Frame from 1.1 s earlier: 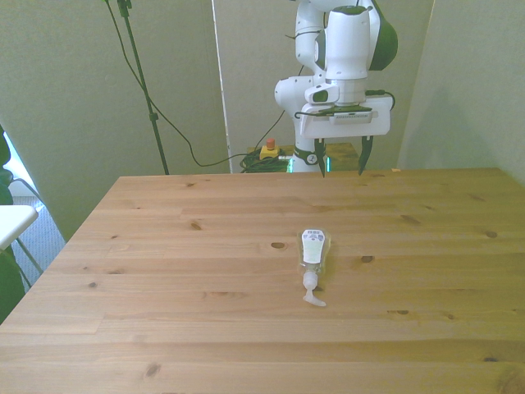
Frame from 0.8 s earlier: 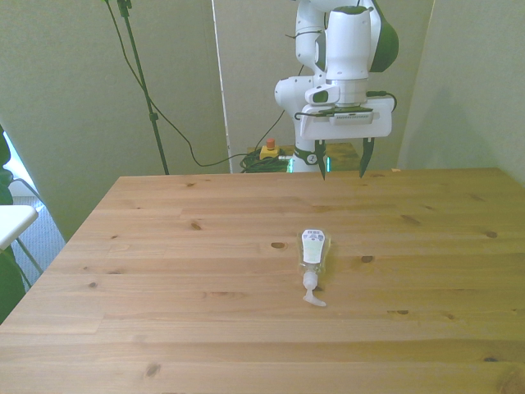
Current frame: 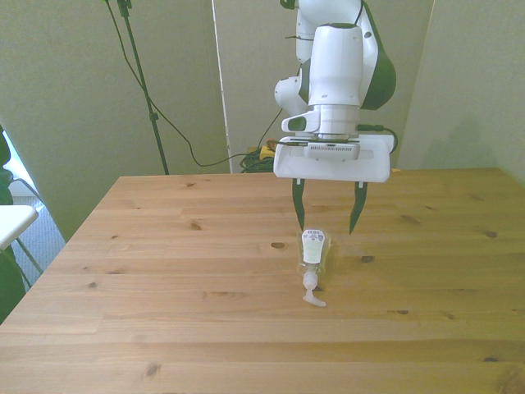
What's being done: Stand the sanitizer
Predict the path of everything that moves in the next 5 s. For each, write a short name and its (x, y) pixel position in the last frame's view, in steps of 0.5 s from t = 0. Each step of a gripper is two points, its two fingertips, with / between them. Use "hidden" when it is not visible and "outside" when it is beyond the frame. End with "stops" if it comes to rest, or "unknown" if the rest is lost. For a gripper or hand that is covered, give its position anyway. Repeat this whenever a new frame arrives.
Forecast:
clear sanitizer pump bottle: (313, 261) (313, 261) (313, 261) (312, 262) (309, 261) (315, 265) (328, 273) (341, 281) (352, 284) (363, 284) (361, 282)
robot gripper: (303, 231)/(349, 234) (281, 276)/(330, 283) (276, 286)/(323, 295) (281, 293)/(316, 299) (288, 295)/(305, 298) (300, 288)/(309, 290) (315, 277)/(324, 278) (330, 265)/(339, 267) (345, 257)/(355, 259) (361, 253)/(370, 254) (352, 250)/(369, 253)

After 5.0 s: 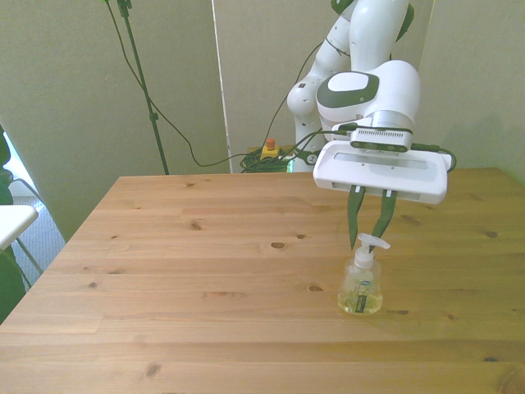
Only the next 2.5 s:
clear sanitizer pump bottle: (361, 282) (345, 267) stops
robot gripper: (352, 250)/(369, 253) (336, 254)/(377, 264) (326, 241)/(373, 253) (319, 230)/(370, 242) (328, 225)/(375, 232) (335, 222)/(378, 224)

